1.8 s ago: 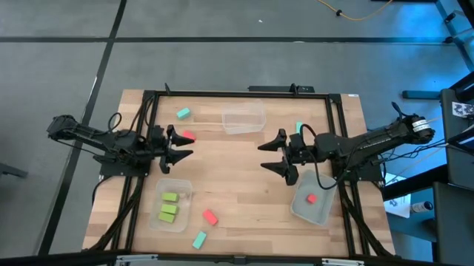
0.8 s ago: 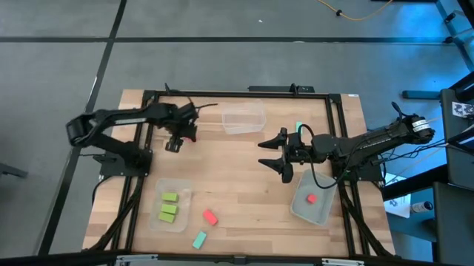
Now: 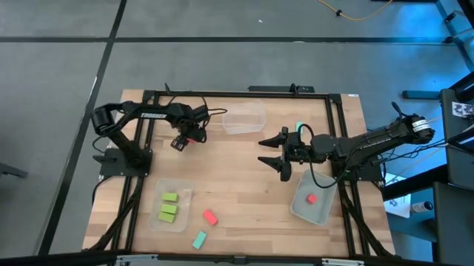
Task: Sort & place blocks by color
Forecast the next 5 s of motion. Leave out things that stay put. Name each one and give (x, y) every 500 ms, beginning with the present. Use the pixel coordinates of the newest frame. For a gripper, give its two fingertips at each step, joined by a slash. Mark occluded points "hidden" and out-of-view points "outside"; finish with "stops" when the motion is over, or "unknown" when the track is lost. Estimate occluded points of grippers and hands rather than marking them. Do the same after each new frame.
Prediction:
red block: (192, 138) (195, 139) (204, 136) (209, 139) (208, 144) (209, 145) (234, 154) (244, 157) (256, 154) (270, 150) (281, 147)
robot's left gripper: (193, 134)/(188, 142) (192, 138)/(188, 145) (206, 137)/(206, 142) (211, 132)/(210, 137) (210, 140)/(210, 146) (210, 141)/(209, 146) (236, 151)/(235, 157) (248, 156)/(247, 162) (248, 154)/(248, 160) (239, 145)/(238, 157) (207, 130)/(206, 143)
robot's right gripper: (258, 158)/(259, 143) (258, 156)/(259, 142) (258, 157)/(259, 143) (258, 161)/(258, 146) (258, 162)/(258, 148) (259, 162)/(258, 148) (248, 171)/(247, 157) (242, 168)/(242, 154) (241, 164)/(241, 157) (254, 161)/(255, 154) (279, 153)/(279, 146)

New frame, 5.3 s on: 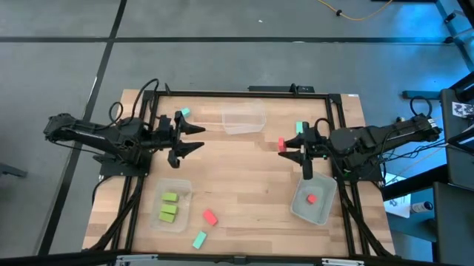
red block: (281, 146) (281, 148) (281, 147) (285, 161) (297, 173) (310, 185) (311, 189) stops
robot's right gripper: (279, 153)/(279, 147) (279, 156)/(279, 149) (279, 155)/(279, 148) (282, 166)/(282, 159) (317, 208)/(319, 202) (315, 196)/(319, 191) (314, 196)/(319, 191) (314, 198)/(320, 188) (275, 168)/(279, 157) (269, 157)/(269, 143) (269, 158)/(269, 143)

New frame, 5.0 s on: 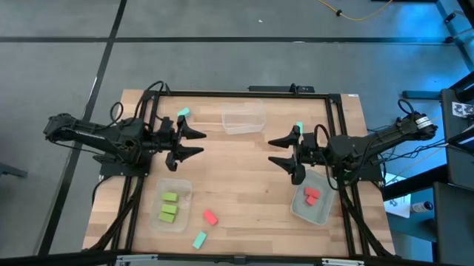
red block: (210, 217) hidden hidden hidden hidden hidden hidden (216, 160) (213, 147) (222, 144) (241, 151)
robot's left gripper: (206, 136)/(204, 149) (213, 177)/(208, 190) (218, 211)/(209, 222) (215, 212)/(207, 222) (214, 210)/(207, 220) (212, 209)/(205, 218) (213, 209)/(209, 214) (216, 169)/(215, 176) (215, 148)/(215, 155) (221, 143)/(222, 149) (245, 153)/(246, 160)
robot's right gripper: (269, 158)/(269, 143) (268, 157)/(269, 142) (268, 158)/(269, 142) (268, 158)/(269, 142) (268, 156)/(269, 141) (268, 156)/(269, 141) (268, 156)/(269, 141) (268, 156)/(269, 141) (260, 152)/(263, 139) (259, 155)/(261, 141) (254, 155)/(254, 142)

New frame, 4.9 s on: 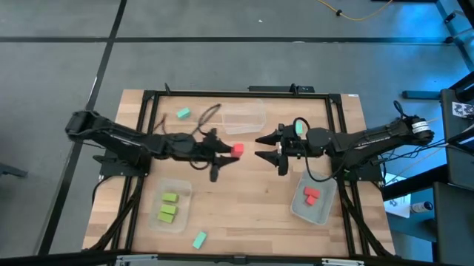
red block: (237, 151) (256, 153) (258, 154) (266, 153) (280, 146) (285, 143) (297, 171) (305, 196) hidden hidden (305, 205)
robot's left gripper: (238, 151)/(239, 158) (258, 154)/(258, 161) (257, 153)/(258, 160) (245, 147)/(245, 157) (220, 127)/(220, 138) (214, 125)/(215, 136) stops
robot's right gripper: (255, 153)/(256, 141) (253, 160)/(252, 146) (253, 157)/(253, 150) (268, 156)/(267, 150) (284, 145)/(283, 138) (283, 145)/(282, 138) (288, 178)/(287, 172) (307, 205)/(308, 200) (305, 207)/(307, 202) (305, 206)/(307, 201) (307, 210)/(310, 202)

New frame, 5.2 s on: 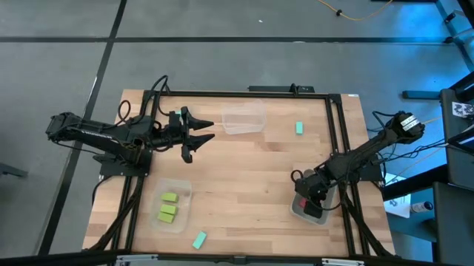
robot's left gripper: (214, 123)/(215, 134) (212, 126)/(212, 137) (203, 124)/(202, 135) (205, 126)/(203, 136) (205, 125)/(204, 135) (205, 125)/(204, 135) (206, 126)/(205, 136) (206, 125)/(205, 136) (205, 123)/(205, 133) stops
robot's right gripper: (309, 213)/(312, 205) (299, 212)/(300, 205) (272, 164)/(271, 154) (271, 151)/(272, 139) (271, 154)/(271, 142) (271, 154)/(271, 142) (274, 128)/(281, 121) (292, 126)/(301, 125) (294, 126)/(308, 126) (291, 131)/(305, 131) (301, 134)/(306, 133)

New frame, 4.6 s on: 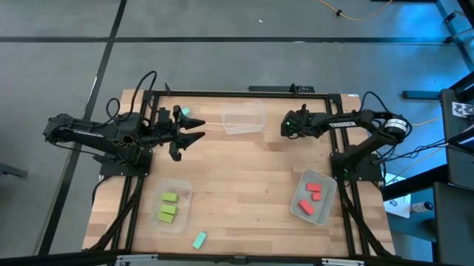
teal block: hidden hidden (272, 132) (261, 140) (240, 140) (236, 146) (237, 143) (238, 141) (229, 136) (208, 136) (208, 129)
robot's left gripper: (205, 122)/(205, 132) (205, 121)/(205, 131) (206, 123)/(206, 134) (213, 130)/(214, 141) (235, 138)/(235, 148) (244, 136)/(245, 147) (240, 135)/(240, 146) (241, 137)/(241, 144) (232, 131)/(233, 137) (209, 132)/(209, 138) (203, 131)/(202, 137)
robot's right gripper: (292, 131)/(305, 131) (301, 134)/(306, 132) (271, 137)/(272, 133) (262, 148)/(262, 142) (241, 147)/(241, 140) (237, 153)/(237, 146) (239, 149)/(239, 142) (239, 148)/(239, 140) (244, 150)/(244, 135) (255, 149)/(258, 132) (255, 149)/(259, 131)

